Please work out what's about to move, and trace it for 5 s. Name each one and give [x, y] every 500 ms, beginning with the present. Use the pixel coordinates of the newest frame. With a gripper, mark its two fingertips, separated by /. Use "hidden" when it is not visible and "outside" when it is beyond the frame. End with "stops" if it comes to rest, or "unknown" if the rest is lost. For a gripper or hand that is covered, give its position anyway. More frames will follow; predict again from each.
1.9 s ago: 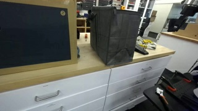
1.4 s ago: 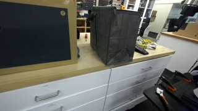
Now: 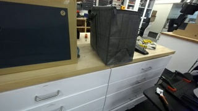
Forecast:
gripper: [174, 30]/[172, 30] [171, 24]/[169, 24] [166, 18]/[163, 17] [162, 14]/[158, 12] [155, 11]/[152, 9] [151, 9]/[147, 7] [151, 9]/[147, 7] [144, 7]/[140, 6] [137, 10]/[133, 10] [135, 14]/[131, 13] [132, 15]/[128, 14]

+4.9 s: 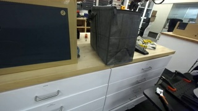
gripper: [132, 15]/[129, 14] [132, 15]/[129, 14] [130, 17]/[127, 16] [127, 21]/[125, 21] [126, 23]/[125, 24] [126, 24]/[125, 24] [125, 26]/[125, 26] [126, 27]/[126, 28] [125, 28]/[124, 28] [124, 27]/[124, 27] [123, 23]/[122, 23]

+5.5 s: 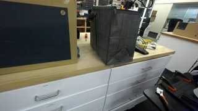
gripper: [123, 22]/[122, 22] [126, 24]/[125, 24] [130, 29]/[130, 29] [133, 29]/[131, 29] [138, 21]/[135, 22] [136, 21]/[134, 20] [136, 26]/[135, 25] [133, 25]/[133, 25] [133, 26]/[133, 27] [132, 27]/[132, 28] [131, 27]/[131, 28]

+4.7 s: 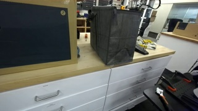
yellow T-handle hex key: hidden hidden hidden hidden hidden hidden hidden hidden hidden [140, 20] [140, 24]
gripper: [132, 27]/[132, 28] [131, 27]/[131, 28] [131, 28]/[132, 28] [131, 29]/[132, 29] [132, 30]/[132, 30] [132, 29]/[132, 29] [131, 22]/[131, 22] [131, 17]/[131, 18] [134, 16]/[134, 16] [138, 17]/[139, 17] [139, 22]/[140, 22]

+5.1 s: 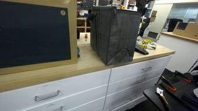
yellow T-handle hex key: [140, 25] [141, 28] [143, 29] [144, 26] [144, 26] [143, 30] [144, 35] [146, 39] [144, 38] stops
gripper: [139, 22]/[140, 22] [140, 25]/[141, 25] [143, 27]/[144, 27] [145, 23]/[146, 23] [145, 23]/[146, 23] [144, 28]/[145, 28] [144, 34]/[145, 34] [147, 36]/[148, 36] [144, 35]/[145, 35] stops

